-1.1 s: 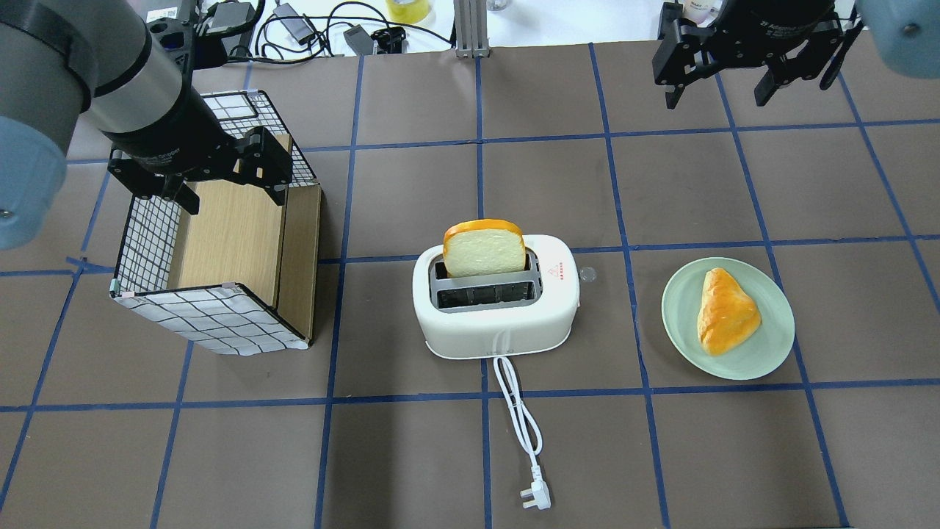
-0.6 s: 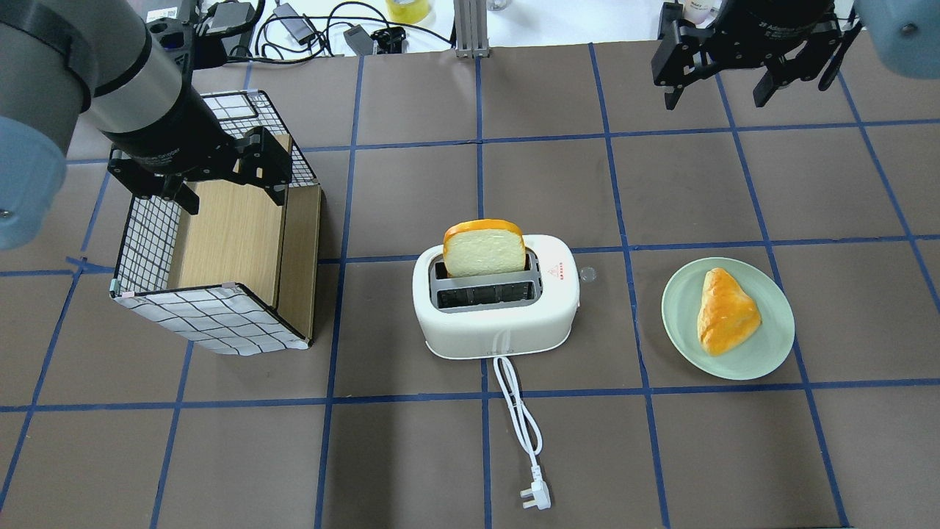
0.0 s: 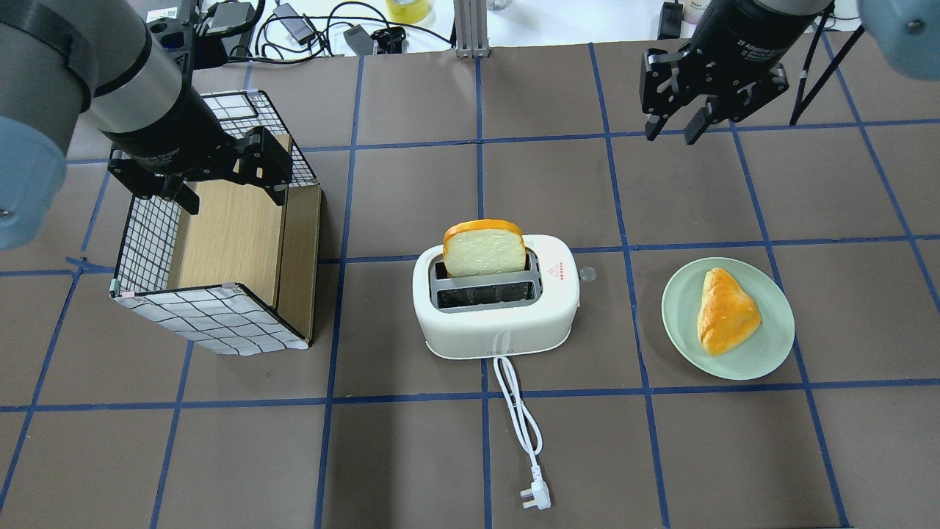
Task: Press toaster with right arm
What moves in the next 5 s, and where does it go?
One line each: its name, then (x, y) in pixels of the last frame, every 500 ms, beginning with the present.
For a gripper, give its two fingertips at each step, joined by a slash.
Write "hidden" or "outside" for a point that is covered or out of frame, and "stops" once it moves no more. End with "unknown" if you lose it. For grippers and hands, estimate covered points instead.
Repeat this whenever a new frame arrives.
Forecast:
slice of bread: (483, 253) (483, 253) (483, 253) (483, 253) (483, 253) (483, 253) (483, 253) (485, 262) (488, 272) stops
grey toaster lever: (587, 275) (587, 275) (587, 275) (587, 275) (587, 275) (587, 275) (587, 275) (586, 283) (583, 292) stops
robot's right gripper: (645, 136)/(688, 141) (628, 189)/(628, 189) (606, 242)/(606, 242) (596, 268)/(596, 268) (597, 254)/(597, 255) (590, 257)/(590, 257) (586, 268)/(586, 268) (583, 278)/(584, 278) (582, 285)/(582, 285) stops

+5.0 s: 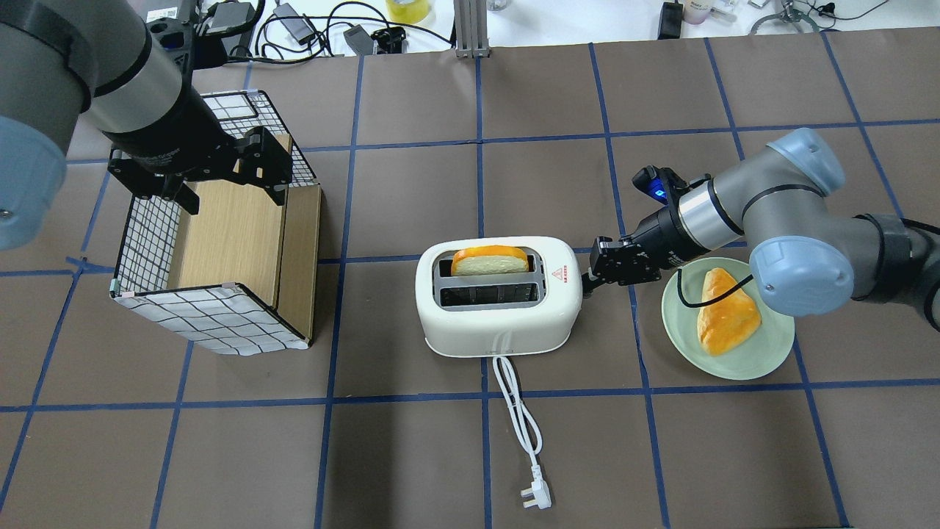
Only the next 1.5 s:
slice of bread: (489, 273) (485, 253) stops
grey toaster lever: (585, 294) (587, 277) stops
robot's right gripper: (583, 285)/(583, 285) (597, 247)/(609, 251) (636, 162)/(698, 174) (671, 131)/(751, 131)

